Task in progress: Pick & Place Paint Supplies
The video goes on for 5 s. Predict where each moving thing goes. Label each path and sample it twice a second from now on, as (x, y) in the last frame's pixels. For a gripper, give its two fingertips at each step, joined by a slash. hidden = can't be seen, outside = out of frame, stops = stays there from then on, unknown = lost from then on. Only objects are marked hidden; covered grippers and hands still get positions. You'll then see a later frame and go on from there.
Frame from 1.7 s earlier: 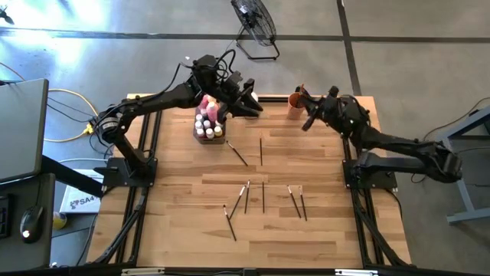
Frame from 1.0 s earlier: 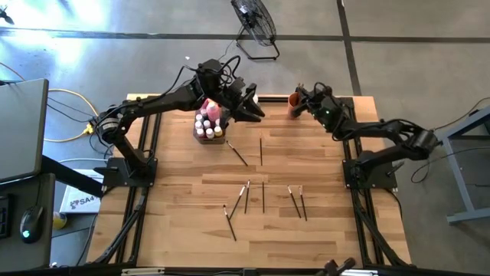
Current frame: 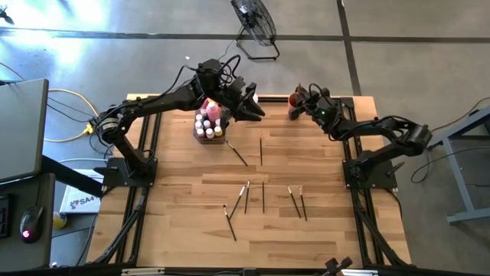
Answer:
robot's left gripper: (264, 115)/(261, 119) (264, 115)/(261, 120) (263, 118)/(261, 122) (264, 127)/(263, 131) (266, 157)/(264, 163) (260, 156)/(259, 162) (244, 148)/(243, 154) (241, 149)/(241, 155) (240, 153)/(240, 158) (237, 160)/(236, 165) (237, 161)/(236, 166)
robot's right gripper: (293, 95)/(297, 92) (297, 90)/(302, 87) (300, 102)/(303, 98) (293, 132)/(295, 127) (293, 147)/(294, 142) (292, 155)/(292, 149) (292, 152)/(292, 147) (292, 151)/(293, 146) (292, 144)/(294, 140) (297, 139)/(297, 138) (300, 148)/(300, 148)

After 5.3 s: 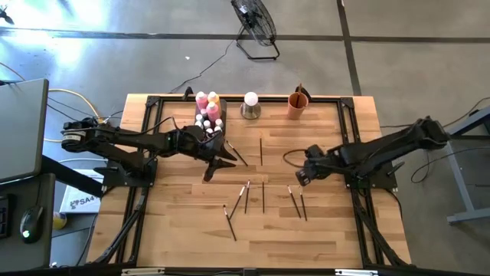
robot's right gripper: (305, 171)/(305, 171) (308, 184)/(308, 184) (305, 186)/(308, 185) (300, 187)/(303, 185) (300, 188)/(303, 186) (301, 189)/(304, 187) (302, 188)/(302, 188) (302, 184)/(302, 184) (300, 183)/(300, 183) (298, 184)/(300, 182) (298, 180)/(301, 177)

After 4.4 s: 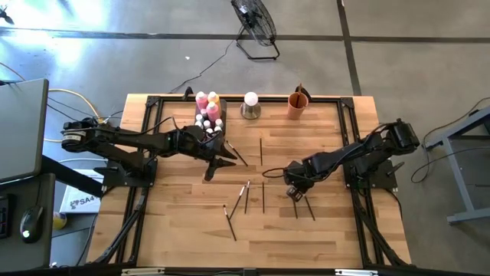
black paintbrush: (309, 204) (309, 204) (309, 204) (309, 204) (309, 204) (309, 204) (309, 204) (309, 204) (311, 203) (311, 197) (305, 159)
robot's right gripper: (298, 185)/(300, 183) (297, 180)/(300, 178) (303, 176)/(306, 174) (306, 182)/(309, 181) (305, 185)/(308, 183) (302, 187)/(305, 185) (301, 186)/(304, 185) (301, 189)/(304, 187) (303, 188)/(303, 188) (301, 183)/(301, 183) (300, 150)/(300, 150)

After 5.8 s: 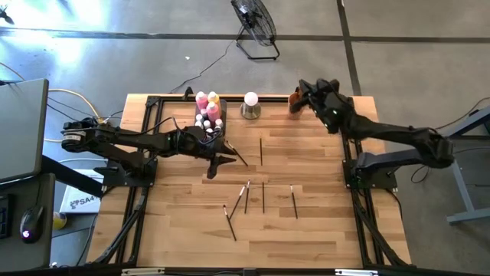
robot's right gripper: (300, 82)/(300, 82) (297, 78)/(297, 77) (293, 83)/(293, 83) (292, 84)/(293, 84) (290, 82)/(295, 80) (298, 84)/(302, 81) (295, 117)/(298, 114) (295, 134)/(297, 131) (294, 164)/(297, 163) (293, 183)/(296, 182) (296, 184)/(298, 184)

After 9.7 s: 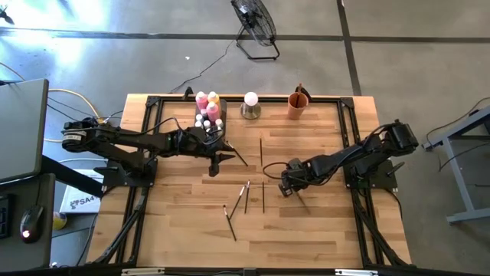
black paintbrush: (301, 199) (300, 182) (298, 165) (297, 148) (296, 110) (296, 99) (296, 94) hidden hidden hidden hidden
robot's right gripper: (294, 183)/(294, 183) (294, 183)/(294, 183) (292, 174)/(292, 173) (295, 134)/(295, 134) (302, 92)/(302, 92) (294, 78)/(294, 78) (290, 81)/(290, 81) (289, 85)/(289, 85) (288, 88)/(288, 88) (284, 89)/(289, 85) (293, 81)/(298, 77)

